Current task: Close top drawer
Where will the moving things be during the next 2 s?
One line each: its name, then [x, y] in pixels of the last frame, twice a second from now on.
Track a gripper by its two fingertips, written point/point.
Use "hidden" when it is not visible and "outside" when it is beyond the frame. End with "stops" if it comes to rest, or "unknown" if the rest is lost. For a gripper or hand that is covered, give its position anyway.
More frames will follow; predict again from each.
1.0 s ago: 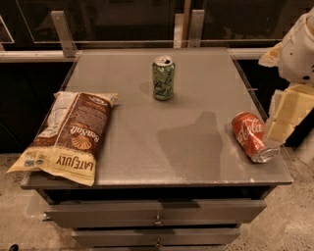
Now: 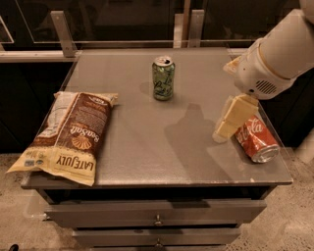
green soda can: [163, 78] [163, 78] [163, 78] [162, 78] [157, 78]
robot gripper: [218, 139]/[224, 69] [192, 125]/[204, 65] [172, 110]/[188, 57] [156, 100]/[172, 54] [145, 89]/[160, 59]

